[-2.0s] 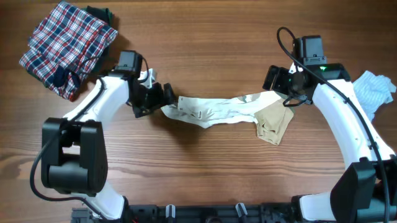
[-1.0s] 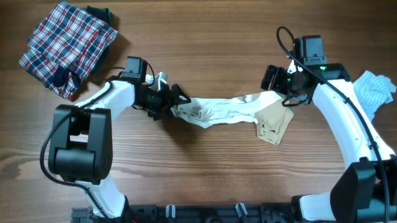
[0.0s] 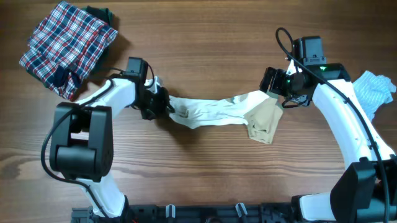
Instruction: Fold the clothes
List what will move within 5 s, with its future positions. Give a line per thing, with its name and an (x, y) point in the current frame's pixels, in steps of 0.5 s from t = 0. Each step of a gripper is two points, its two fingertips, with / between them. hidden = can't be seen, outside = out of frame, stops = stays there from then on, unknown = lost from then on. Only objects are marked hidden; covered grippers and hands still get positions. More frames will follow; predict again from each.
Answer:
white and khaki baby shirt: (230, 114) (207, 113) (213, 114) (220, 114) stops
robot's left gripper: (174, 112)/(174, 112) (147, 106)/(147, 106) (166, 103)/(166, 103) (192, 106)/(192, 106) (206, 106)/(206, 106) (205, 109)/(211, 110) (169, 102)/(197, 102) (162, 105)/(189, 100) stops
robot's right gripper: (262, 85)/(290, 95) (262, 84)/(290, 94) (263, 84)/(291, 93) (265, 84)/(293, 93) (265, 84)/(293, 93) (265, 84)/(293, 93) (265, 86)/(294, 94) (252, 99)/(278, 105) (239, 114)/(262, 126) (232, 121)/(252, 137) (231, 127)/(246, 142)

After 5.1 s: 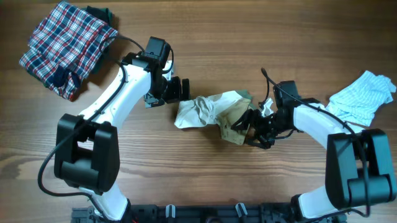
white and khaki baby shirt: (220, 115) (218, 114) (218, 112) (218, 112) (218, 112) (218, 113) (215, 114) (211, 115) (203, 112) (190, 115) (187, 118)
robot's left gripper: (162, 103)/(189, 98) (162, 103)/(190, 98) (163, 102)/(190, 98) (163, 102)/(190, 98) (163, 102)/(190, 98) (163, 102)/(190, 98) (163, 102)/(190, 98) (161, 102)/(189, 98) (150, 99)/(176, 92) (150, 100)/(176, 93) (145, 98)/(172, 91)
robot's right gripper: (233, 128)/(247, 141) (236, 131)/(243, 136) (241, 131)/(241, 131) (231, 115)/(253, 127) (239, 104)/(259, 111) (244, 106)/(249, 108) (245, 117)/(246, 117) (228, 104)/(229, 104) (210, 97)/(210, 97) (189, 105)/(191, 105) (181, 103)/(187, 104)

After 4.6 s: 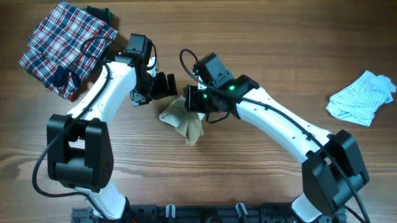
robot's left gripper: (150, 101)/(176, 94) (142, 97)/(168, 90) (148, 99)/(174, 95) (180, 133)/(210, 129) (179, 129)/(202, 125) (185, 129)/(194, 128) (187, 130)/(188, 130) (180, 111)/(180, 111) (166, 106)/(176, 104) (163, 101)/(177, 99) (164, 105)/(191, 112)
robot's right gripper: (187, 105)/(188, 105) (180, 103)/(185, 104) (226, 66)/(255, 75) (257, 59)/(285, 70) (257, 59)/(286, 70) (257, 60)/(286, 71) (257, 61)/(286, 71) (257, 61)/(286, 71) (258, 63)/(286, 74) (258, 64)/(287, 75) (256, 59)/(284, 70)

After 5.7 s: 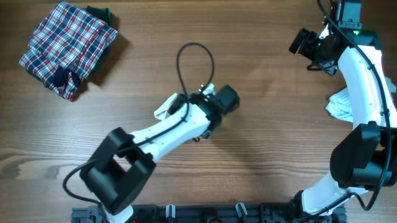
white and khaki baby shirt: (184, 111) (185, 111) (183, 109) (177, 106) (160, 76) (128, 38) (59, 17) (54, 32) (39, 26) (47, 27) (61, 34)
robot's left gripper: (176, 105)/(198, 122) (179, 108)/(199, 125) (177, 106)/(190, 116) (182, 109)/(183, 110) (167, 82)/(167, 82) (132, 53)/(133, 53) (49, 7)/(50, 7) (58, 30)/(59, 30) (33, 20)/(34, 19) (36, 26)/(37, 27) (71, 34)/(76, 35)
robot's right gripper: (292, 47)/(318, 62) (292, 48)/(318, 62) (292, 48)/(318, 62) (291, 49)/(318, 63) (291, 49)/(318, 63) (291, 49)/(318, 63) (292, 49)/(318, 63) (291, 54)/(318, 68) stops

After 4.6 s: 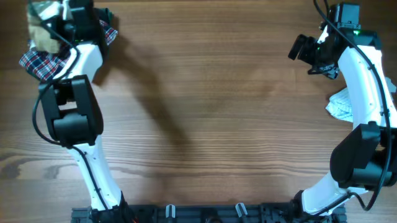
white and khaki baby shirt: (50, 27) (64, 35) (65, 35) stops
robot's left gripper: (47, 25)/(47, 25) (69, 35)/(84, 36) (63, 10)/(94, 10) (81, 23)/(81, 23) (71, 37)/(71, 37) (59, 19)/(59, 19) (88, 35)/(88, 35) (61, 20)/(61, 20) (60, 44)/(61, 43) (25, 8)/outside (111, 33)/(143, 33)
robot's right gripper: (291, 55)/(318, 68) (290, 57)/(318, 70) (290, 58)/(317, 72) (289, 62)/(316, 76) (287, 63)/(313, 77) (286, 64)/(313, 78) (286, 64)/(313, 78) (286, 65)/(313, 78) (285, 64)/(312, 78) (289, 54)/(316, 69) (307, 68)/(341, 84)

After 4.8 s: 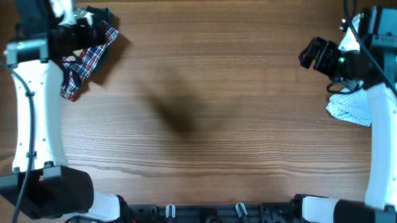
robot's left gripper: (72, 34)/(105, 27) (162, 46)/(193, 54) (179, 56)/(208, 68) (179, 57)/(208, 68) (179, 57)/(208, 69) (179, 57)/(208, 69) (179, 57)/(208, 69) (179, 57)/(208, 69) (165, 68)/(194, 88) (124, 105)/(156, 117) (119, 114)/(151, 122)
robot's right gripper: (301, 57)/(332, 72) (302, 104)/(335, 116) (299, 103)/(330, 114) (298, 101)/(330, 111) (298, 99)/(335, 97) (286, 113)/(321, 107) (283, 115)/(314, 112) stops

